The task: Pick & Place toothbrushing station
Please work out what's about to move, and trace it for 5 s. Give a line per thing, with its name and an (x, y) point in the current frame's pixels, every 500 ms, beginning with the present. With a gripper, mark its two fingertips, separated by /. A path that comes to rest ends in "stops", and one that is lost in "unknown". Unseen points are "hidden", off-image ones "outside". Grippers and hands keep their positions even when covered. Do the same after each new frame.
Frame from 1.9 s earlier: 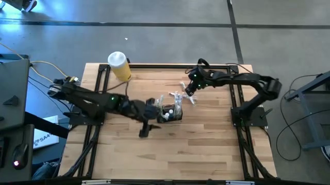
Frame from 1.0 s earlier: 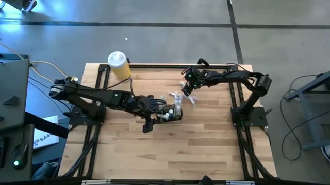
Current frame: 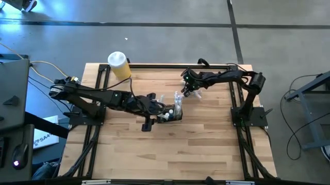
green wrapped toothbrush: (191, 89) (196, 93) (193, 107) (186, 122) (183, 123) (178, 122) (170, 119) (163, 115) (158, 113) stops
pink wrapped toothbrush: (188, 94) (194, 98) (197, 99) stops
robot's left gripper: (164, 111)/(163, 121) (164, 111)/(163, 120) (172, 112)/(171, 122) (186, 120)/(184, 130) (186, 118)/(184, 128) (185, 124)/(184, 125) (182, 123)/(182, 123) (162, 119)/(162, 119) (153, 107)/(153, 108) (155, 111)/(155, 111) (159, 111)/(159, 111)
robot's right gripper: (191, 90)/(191, 90) (196, 87)/(196, 87) (191, 105)/(191, 105) (186, 122)/(186, 122) (184, 123)/(184, 123) (183, 125)/(183, 125) (184, 132)/(185, 125) (188, 133)/(189, 123) stops

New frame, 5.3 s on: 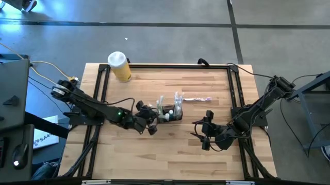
pink wrapped toothbrush: (197, 99) (197, 99) (197, 99) (197, 99) (197, 99) (197, 99) (196, 98) (195, 97) (198, 95) (202, 101) (198, 118)
robot's left gripper: (159, 114)/(159, 114) (160, 113)/(160, 114) (161, 111)/(162, 115) (164, 111)/(165, 115) (164, 111)/(165, 116) (162, 114)/(163, 118) (162, 114)/(163, 118) (162, 114)/(163, 118) (161, 115)/(162, 119) (166, 124)/(166, 129) (173, 143)/(171, 146)
robot's right gripper: (190, 133)/(192, 124) (190, 132)/(192, 123) (190, 132)/(192, 123) (204, 107)/(210, 101) (199, 104)/(202, 97) (200, 102)/(203, 96) (200, 104)/(202, 99) (200, 101)/(200, 101) (201, 100)/(201, 100) (208, 105)/(208, 105) (203, 125)/(203, 125)

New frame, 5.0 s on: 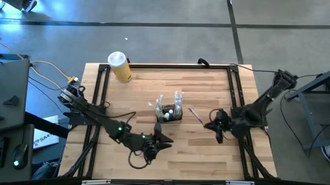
pink wrapped toothbrush: (198, 118) (195, 125) (194, 125) stops
robot's left gripper: (173, 143)/(171, 146) (187, 144)/(186, 145) (194, 144)/(193, 145) (197, 139)/(194, 142) (201, 131)/(197, 134) (202, 129)/(199, 131) (202, 126)/(198, 127) (202, 125)/(198, 127) (202, 124)/(197, 126) (201, 123)/(197, 124) (199, 121)/(198, 122)
robot's right gripper: (203, 125)/(203, 125) (201, 134)/(201, 134) stops

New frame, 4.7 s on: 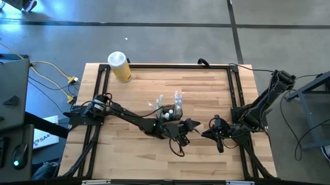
pink wrapped toothbrush: (194, 128) (191, 132) (187, 142) (187, 151) (190, 154) (192, 151) (194, 149) (196, 147) (199, 138) (193, 125) (187, 113)
robot's left gripper: (200, 123)/(198, 124) (197, 122)/(197, 123) (188, 129)/(187, 130) (186, 146)/(186, 148) (189, 149)/(188, 150) (190, 146)/(189, 148) (191, 143)/(191, 144) (191, 141)/(190, 146) (181, 128)/(181, 139) (163, 115)/(166, 124) (160, 114)/(163, 123)
robot's right gripper: (201, 135)/(201, 135) (202, 140)/(201, 138) (205, 148)/(203, 144) (206, 157)/(204, 153) (195, 148)/(195, 144) (194, 152)/(193, 140) (193, 151)/(192, 143) (193, 148)/(193, 148) (199, 130)/(199, 130) (189, 112)/(189, 112) (186, 109)/(186, 109)

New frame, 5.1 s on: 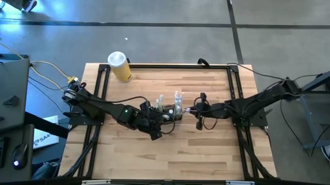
pink wrapped toothbrush: (186, 111) (181, 110) (180, 109) stops
robot's left gripper: (159, 114)/(163, 123) (159, 116)/(162, 125) (158, 117)/(161, 126) (149, 115)/(153, 124) (128, 100)/(130, 107) (121, 98)/(121, 98) (125, 114)/(125, 114) (129, 123)/(129, 123) (129, 126)/(129, 127) stops
robot's right gripper: (185, 110)/(185, 109) (181, 111)/(181, 111) (181, 111)/(181, 109) (187, 115)/(187, 108) (203, 112)/(203, 111) (202, 119)/(202, 119) stops

